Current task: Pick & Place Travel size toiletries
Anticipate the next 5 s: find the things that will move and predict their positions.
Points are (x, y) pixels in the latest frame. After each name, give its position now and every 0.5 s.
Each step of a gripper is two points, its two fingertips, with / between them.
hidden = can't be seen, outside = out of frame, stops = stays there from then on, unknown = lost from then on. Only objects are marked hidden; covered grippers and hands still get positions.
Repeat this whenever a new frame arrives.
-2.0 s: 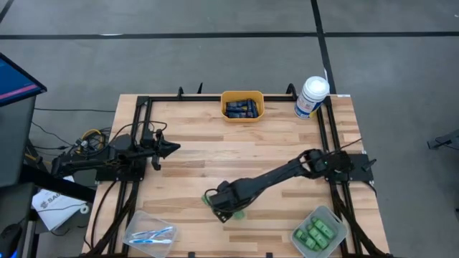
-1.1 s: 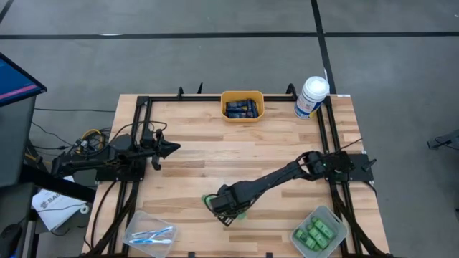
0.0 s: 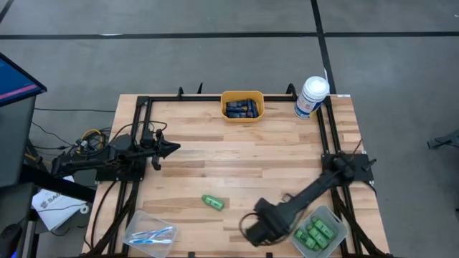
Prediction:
robot's right gripper: (276, 221)/(281, 214) (321, 226)/(329, 222) (326, 228)/(334, 223) (314, 230)/(326, 221) (248, 211)/(257, 201) (218, 211)/(223, 198) (210, 205)/(215, 192) (213, 207)/(217, 194) (216, 205)/(219, 192) (218, 201)/(220, 194) (225, 202)/(226, 194)

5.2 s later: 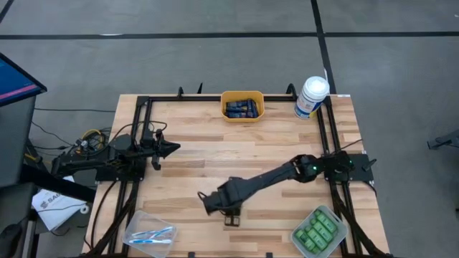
robot's right gripper: (233, 207)/(234, 199) (255, 215)/(257, 206) (309, 223)/(315, 216) (319, 238)/(326, 232) (309, 237)/(319, 227) (257, 170)/(260, 157) (277, 131)/(277, 121) (289, 145)/(289, 144) (287, 158)/(287, 158) stops

